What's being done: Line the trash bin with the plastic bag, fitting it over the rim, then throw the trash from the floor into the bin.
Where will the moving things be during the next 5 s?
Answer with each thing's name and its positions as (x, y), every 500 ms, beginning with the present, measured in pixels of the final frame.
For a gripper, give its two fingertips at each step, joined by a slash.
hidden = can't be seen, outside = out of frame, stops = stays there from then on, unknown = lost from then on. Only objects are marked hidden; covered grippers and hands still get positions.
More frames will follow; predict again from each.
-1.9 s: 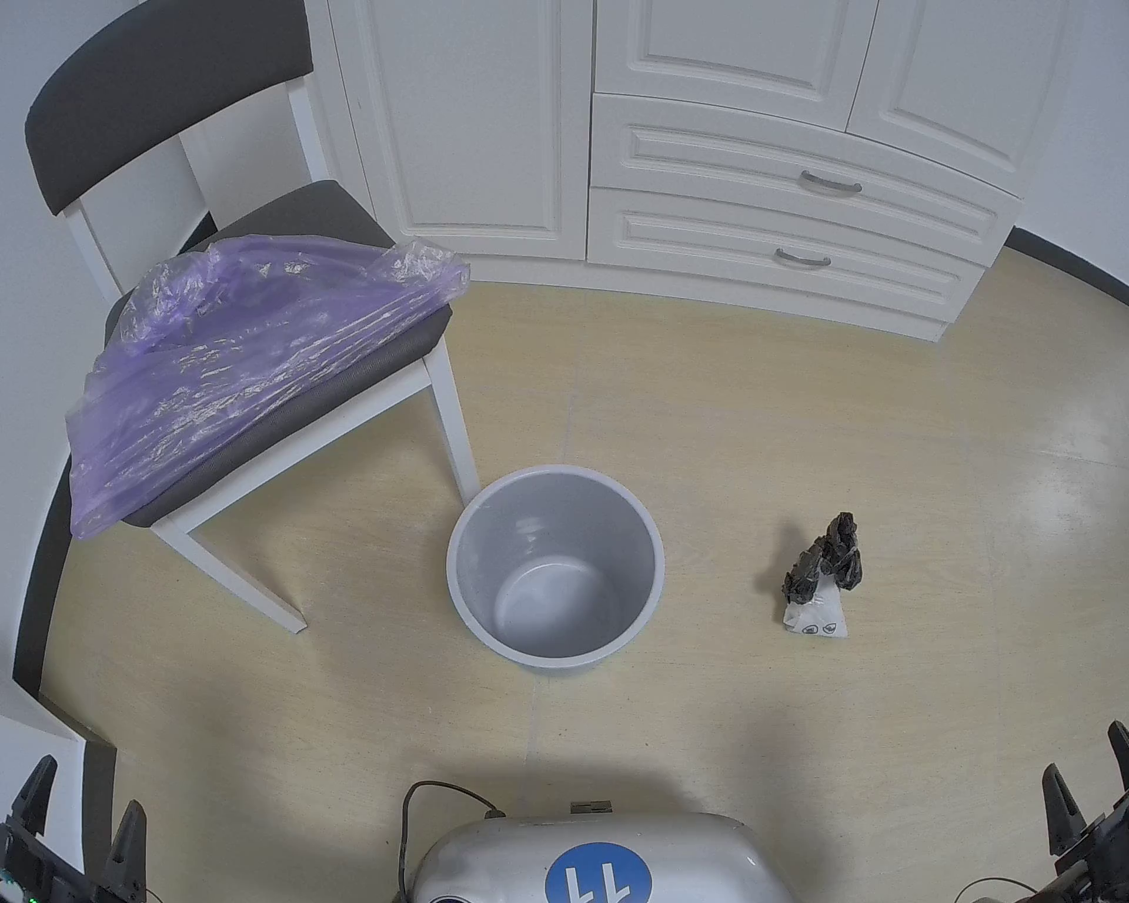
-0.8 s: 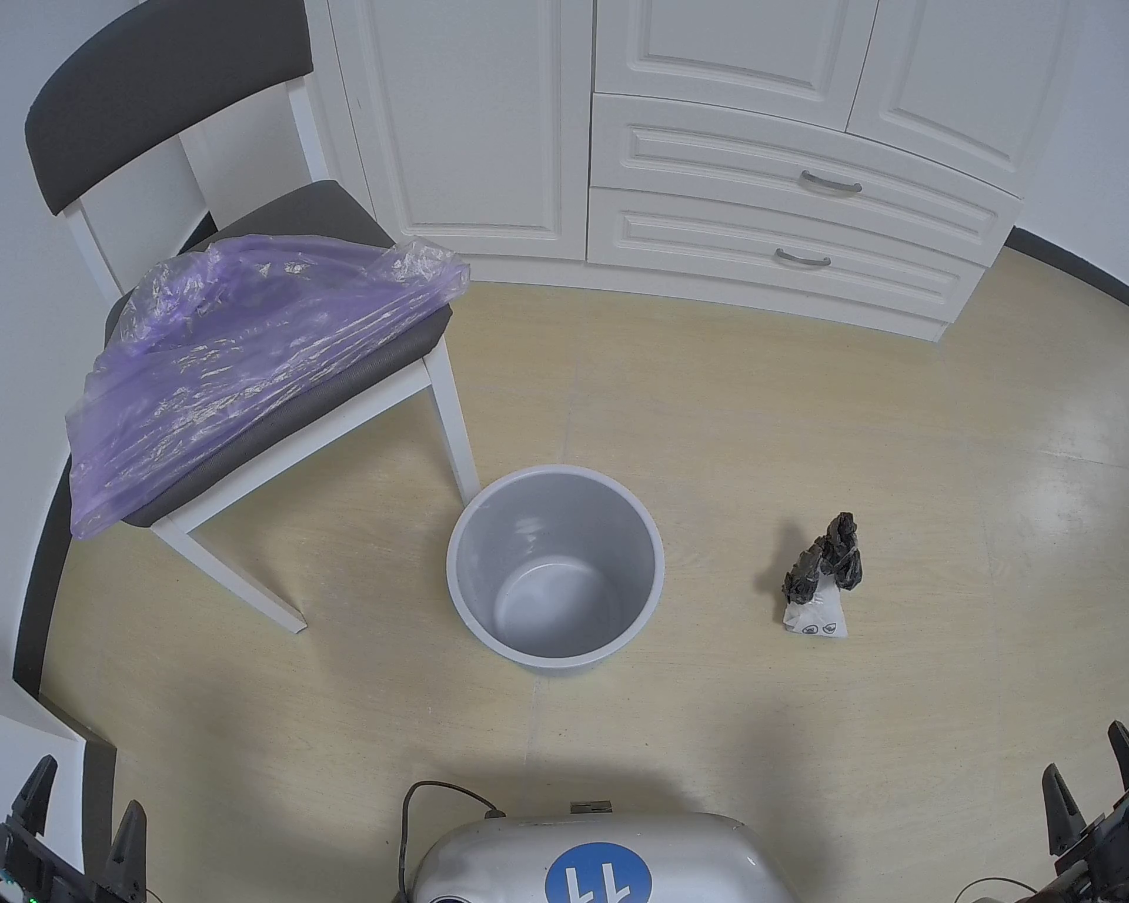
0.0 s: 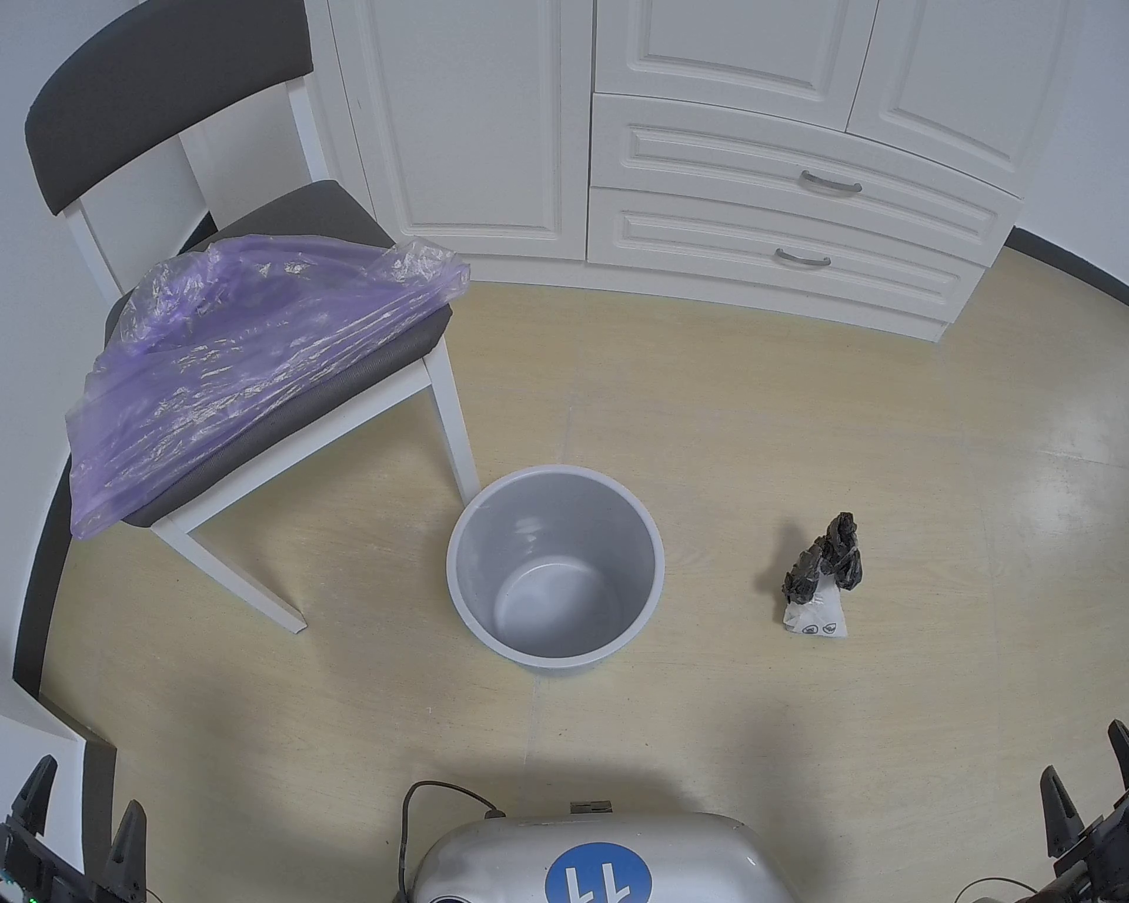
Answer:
robot's left gripper: (53, 760)/(134, 802) (54, 761)/(135, 802) (53, 761)/(134, 802) (53, 761)/(134, 802) (53, 760)/(134, 801) (49, 754)/(133, 800) outside/(52, 748) outside/(53, 603) (0, 479)/(73, 519) (18, 489)/(85, 528) (32, 497)/(97, 533)
robot's right gripper: (1049, 771)/(1111, 727) (1050, 770)/(1111, 727) (1050, 770)/(1111, 727) (1050, 770)/(1111, 727) (1050, 770)/(1111, 727) (1048, 772)/(1112, 726) (1118, 717)/outside outside (1026, 354)/(1073, 402) (1008, 356)/(1057, 404) (1016, 352)/(1062, 399)

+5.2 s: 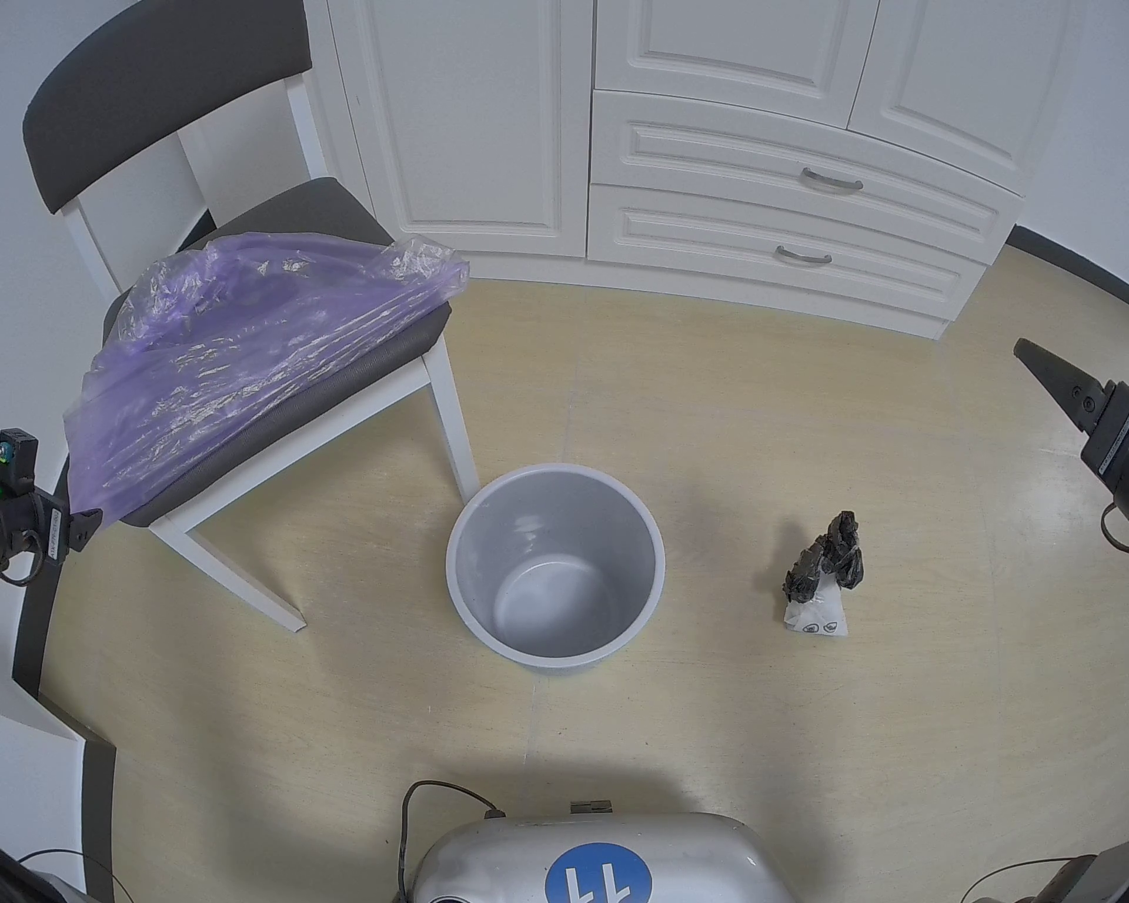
purple plastic bag: (243, 353) (243, 353) (244, 346) (246, 343) (247, 344) (246, 345) (242, 348) (248, 346) (287, 322) (326, 297) (348, 286)
robot's left gripper: (31, 480)/(95, 514) (31, 491)/(94, 521) (18, 469)/(85, 490) (12, 468)/(82, 480) (24, 486)/(92, 493) (31, 479)/(98, 486) (62, 477)/(66, 478) (63, 470)/(67, 471) (135, 374)/(140, 376) (190, 330)/(196, 332) (210, 291)/(215, 292)
robot's right gripper: (1021, 349)/(1066, 397) (1035, 341)/(1076, 390) (1047, 334)/(1084, 385) (1056, 329)/(1089, 379) (1042, 348)/(1070, 394) (1029, 354)/(1060, 399) (1027, 356)/(1058, 402) (1021, 318)/(1055, 369) (970, 284)/(1021, 335) (860, 368)/(935, 390) (753, 477)/(848, 467)

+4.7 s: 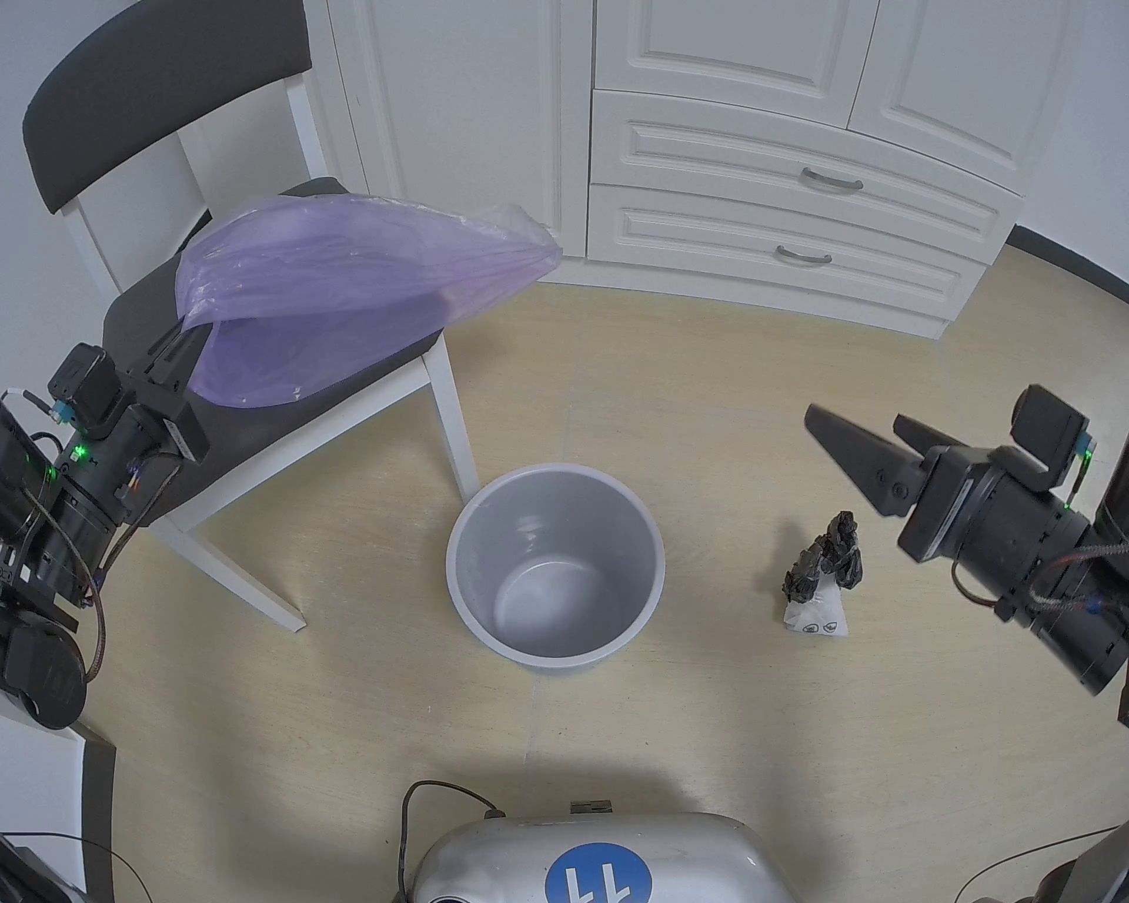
purple plastic bag: (342, 288) (353, 285) (357, 301) (375, 316) (396, 340) (417, 401) (428, 461) (426, 464) (421, 447) (424, 413) (419, 402)
robot's left gripper: (200, 315)/(206, 316) (219, 277)/(225, 278) (237, 257)/(244, 258) (265, 255)/(273, 255) (289, 227)/(298, 227) (304, 230)/(313, 231) (321, 235)/(331, 235) (338, 243)/(348, 244) (330, 222)/(339, 222) (317, 170)/(326, 168) (297, 136)/(306, 132)
robot's right gripper: (813, 418)/(897, 425) (718, 510)/(819, 492) (674, 532)/(780, 513) (620, 585)/(725, 562) (607, 613)/(708, 590) (611, 596)/(711, 579) (599, 614)/(699, 594) (552, 662)/(651, 646) (532, 642)/(630, 637) (528, 591)/(621, 605) (548, 573)/(638, 592)

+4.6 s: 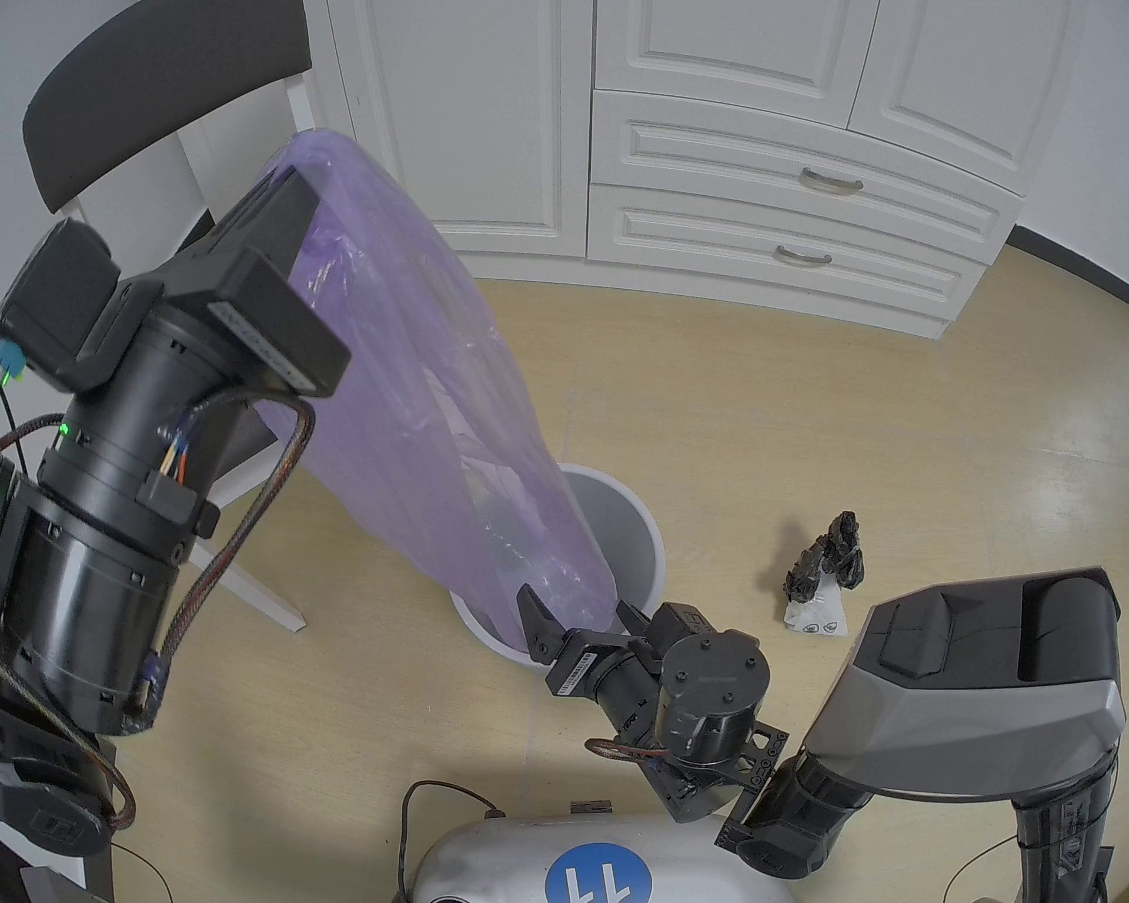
purple plastic bag: (425, 406) (418, 400) (410, 395) (403, 390) (399, 388) (400, 390) (407, 393) (427, 426) (525, 472) (638, 498) (671, 511)
robot's left gripper: (311, 161)/(320, 158) (294, 133)/(303, 129) (284, 119)/(293, 115) (270, 117)/(278, 113) (273, 111)/(282, 106) (278, 114)/(287, 108) (280, 117)/(288, 112) (293, 175)/(302, 172) (325, 328)/(333, 329) (377, 437)/(384, 439) (344, 456)/(350, 458)
robot's right gripper: (529, 591)/(621, 606) (550, 571)/(637, 592) (537, 589)/(609, 621) (537, 597)/(608, 628) (535, 598)/(607, 628) (523, 587)/(595, 618) (560, 600)/(564, 602) (609, 535)/(613, 536) (713, 417)/(718, 419) (839, 346)/(845, 347) (946, 404)/(952, 402)

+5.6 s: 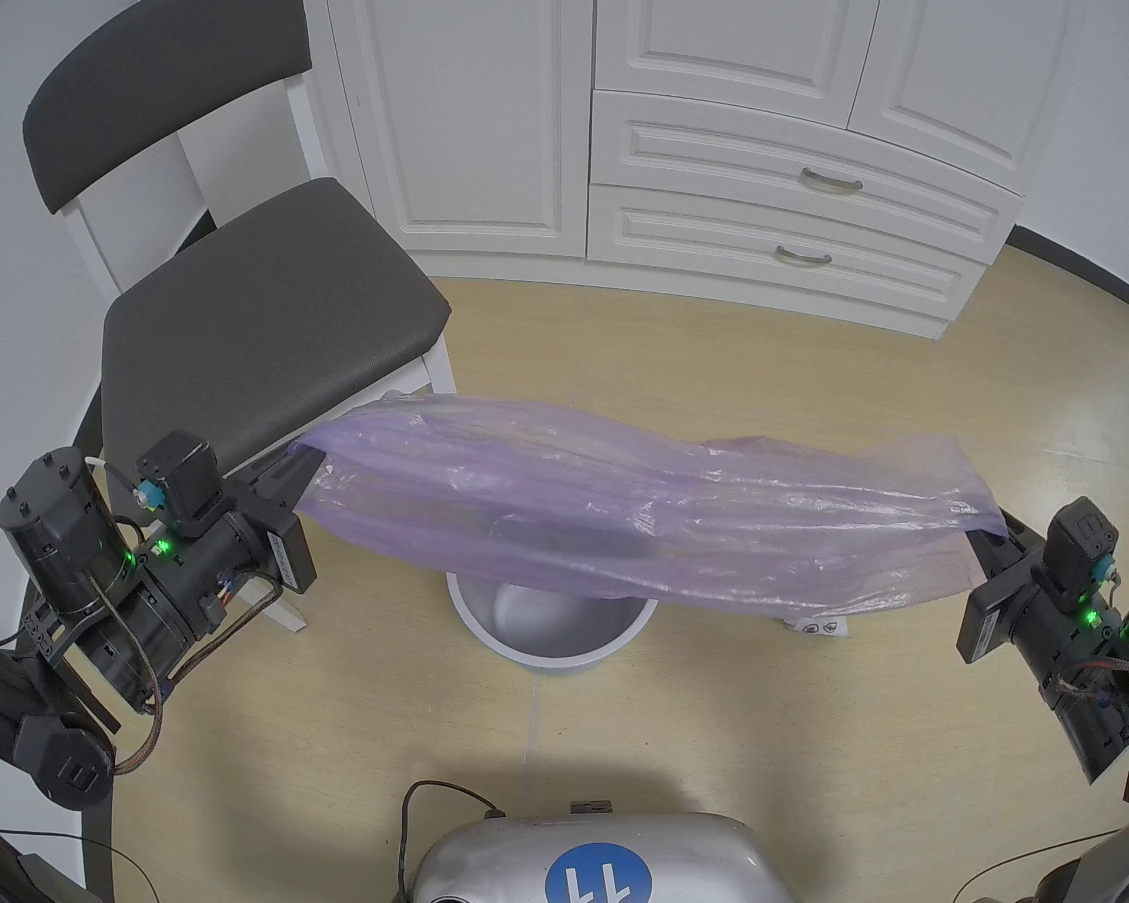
purple plastic bag: (644, 510) (632, 511) (621, 540) (623, 578) (589, 596) (555, 614) (549, 609) (549, 610) (544, 596) (538, 590) (543, 578)
robot's left gripper: (312, 441)/(319, 443) (298, 441)/(304, 443) (317, 418)/(323, 420) (416, 405)/(423, 407) (500, 437)/(508, 440) (549, 491)/(557, 494) (553, 494)/(560, 495) (532, 498)/(538, 499) (513, 484)/(519, 484) (521, 475)/(527, 477) (520, 467)/(526, 468)
robot's right gripper: (966, 506)/(971, 503) (967, 539)/(973, 536) (934, 545)/(939, 540) (843, 533)/(849, 529) (712, 544)/(718, 542) (636, 568)/(642, 567) (622, 546)/(627, 546) (622, 547)/(626, 548) (622, 545)/(626, 546) (629, 530)/(634, 531) (638, 474)/(643, 475)

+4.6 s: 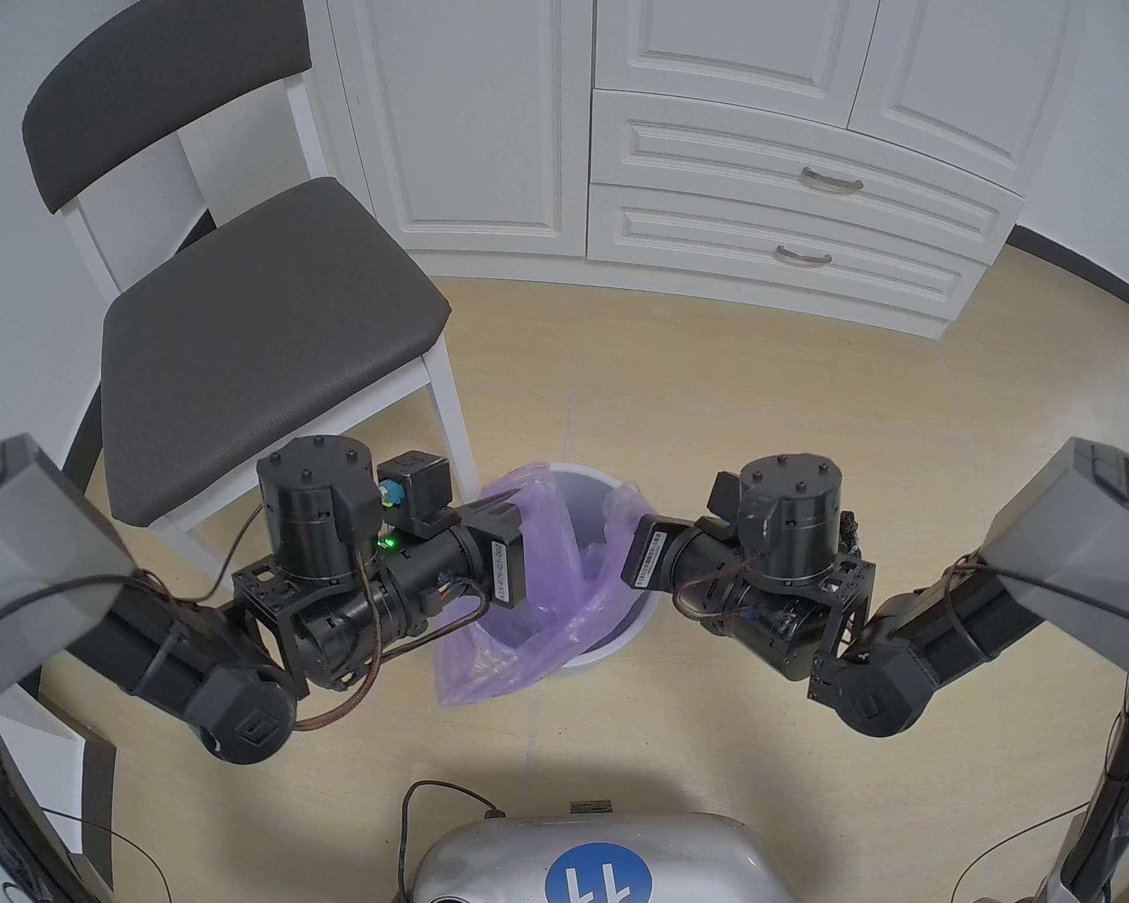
purple plastic bag: (536, 589) (545, 575) (554, 561) (564, 569) (573, 577) (577, 582) (579, 586) (582, 590) (586, 595) (593, 605) (600, 618)
robot's left gripper: (520, 497)/(526, 498) (519, 449)/(525, 450) (518, 451)/(523, 452) (535, 470)/(540, 470) (492, 475)/(496, 475) (427, 506)/(432, 508) (405, 512)/(410, 513) (386, 526)/(390, 528) (367, 527)/(371, 529) (374, 547)/(378, 550) (368, 565)/(372, 568)
robot's right gripper: (634, 517)/(639, 518) (636, 475)/(641, 476) (638, 484)/(643, 486) (659, 490)/(664, 492) (686, 499)/(690, 499) (736, 532)/(740, 531) (767, 584)/(772, 581) (791, 611)/(795, 608) (807, 626)/(811, 623) (813, 647)/(817, 643) (827, 661)/(830, 656)

